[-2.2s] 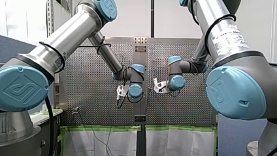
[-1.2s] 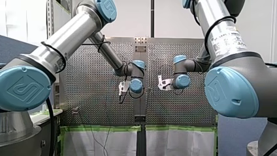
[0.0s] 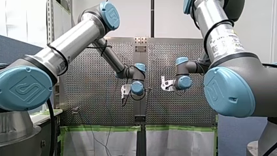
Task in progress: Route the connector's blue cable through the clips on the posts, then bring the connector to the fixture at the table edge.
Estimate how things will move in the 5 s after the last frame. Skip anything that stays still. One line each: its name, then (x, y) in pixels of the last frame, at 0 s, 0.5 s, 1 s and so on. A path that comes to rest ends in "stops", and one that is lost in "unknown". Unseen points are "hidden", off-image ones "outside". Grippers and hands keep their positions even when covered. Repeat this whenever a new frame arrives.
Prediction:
robot's left gripper: (140, 92) (140, 89) (139, 91) (139, 88) (138, 88) (139, 90) (145, 90) (150, 89) (149, 92) stops

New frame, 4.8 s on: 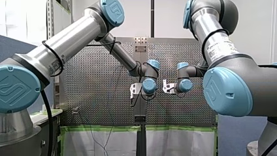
robot's left gripper: (150, 92) (150, 89) (151, 81) (149, 73) (147, 68) (143, 65) (139, 60) (135, 72) (126, 77) (120, 82) (118, 84)
robot's right gripper: (172, 91) (172, 91) (171, 91) (171, 91) (170, 91) (171, 91) (171, 91) (171, 91) (171, 90) (171, 90) (177, 83)

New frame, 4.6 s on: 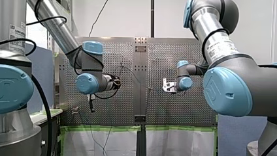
blue cable with connector: (116, 96) (119, 95) (122, 93) (126, 92) (128, 90) (130, 91) stops
robot's right gripper: (172, 90) (179, 81) (186, 74) (195, 63) (204, 54) (208, 55) (209, 59) (207, 63) (205, 65) (208, 67) (207, 67)

